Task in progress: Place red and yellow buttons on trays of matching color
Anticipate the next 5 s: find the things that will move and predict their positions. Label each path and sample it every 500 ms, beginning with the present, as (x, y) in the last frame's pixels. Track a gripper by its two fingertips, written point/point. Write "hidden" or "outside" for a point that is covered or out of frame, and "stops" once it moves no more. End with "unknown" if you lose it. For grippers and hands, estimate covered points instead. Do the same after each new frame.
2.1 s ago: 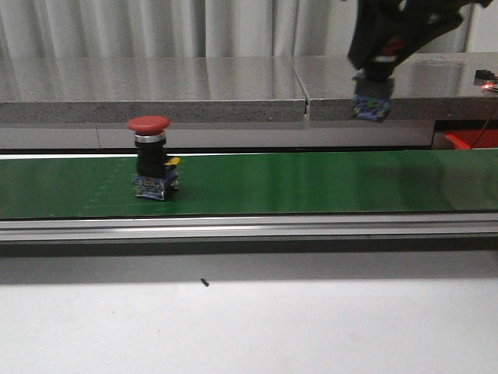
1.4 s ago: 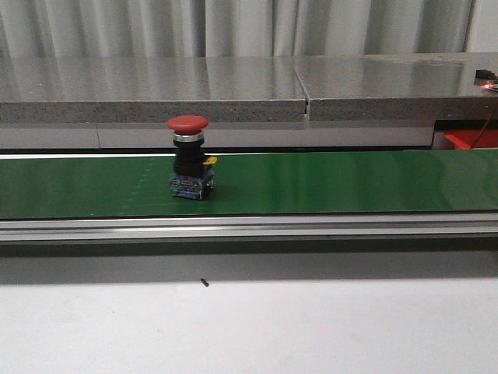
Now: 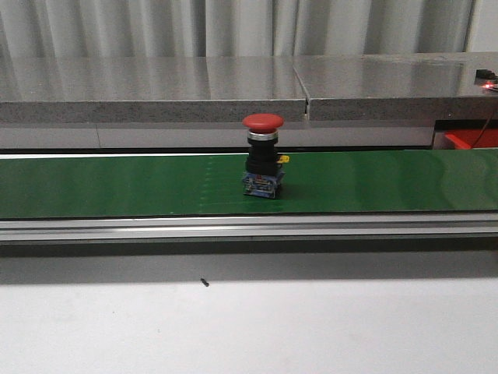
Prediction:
red mushroom push button: (264, 157) (289, 156) (314, 156) (345, 155) (373, 154) (401, 154) (429, 149) (442, 131) hidden hidden hidden
robot's right gripper: outside outside outside outside (482, 45)/outside (451, 96)/(494, 98) (413, 140)/(449, 140) (448, 97)/(476, 98) outside outside outside

